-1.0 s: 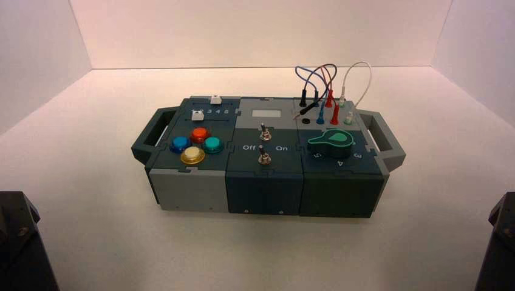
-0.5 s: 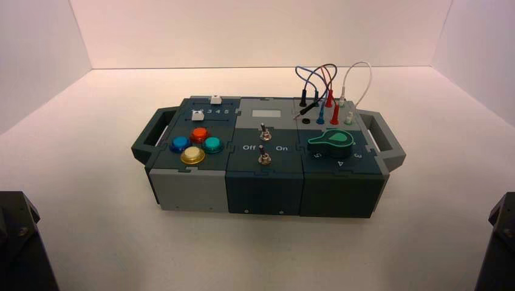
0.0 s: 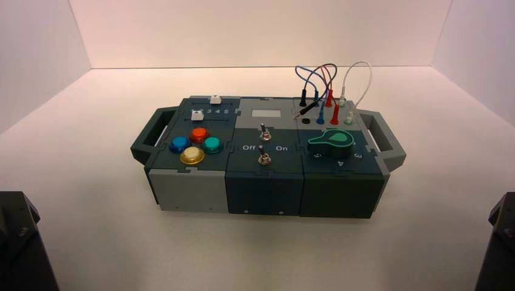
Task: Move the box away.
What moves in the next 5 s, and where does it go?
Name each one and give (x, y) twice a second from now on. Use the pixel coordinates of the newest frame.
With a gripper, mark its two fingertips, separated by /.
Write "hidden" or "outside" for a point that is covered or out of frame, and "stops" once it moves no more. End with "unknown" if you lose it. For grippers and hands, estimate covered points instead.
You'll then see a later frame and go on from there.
control box with buttons and wires: (267, 155) (267, 155) (267, 155) (267, 155) (267, 155) (267, 155) (267, 154) (266, 148) (267, 137) (268, 125) (268, 119)
robot's left gripper: outside (105, 34)/(105, 33) (144, 92)/(144, 92) (190, 161)/(190, 161) (196, 177)/(196, 177) (196, 196)/(196, 196) (205, 197)/(205, 197) (204, 187)/(204, 187) (204, 159)/(204, 159) (199, 150)/(199, 150) (204, 153)/(204, 153)
robot's right gripper: outside (390, 4)/(390, 5) (361, 79)/(361, 79) (331, 147)/(331, 147) (335, 179)/(336, 179) (337, 189)/(337, 189) (331, 203)/(331, 203) (319, 196)/(320, 196) (326, 175)/(326, 175) (314, 160)/(314, 160) (317, 156)/(318, 156)

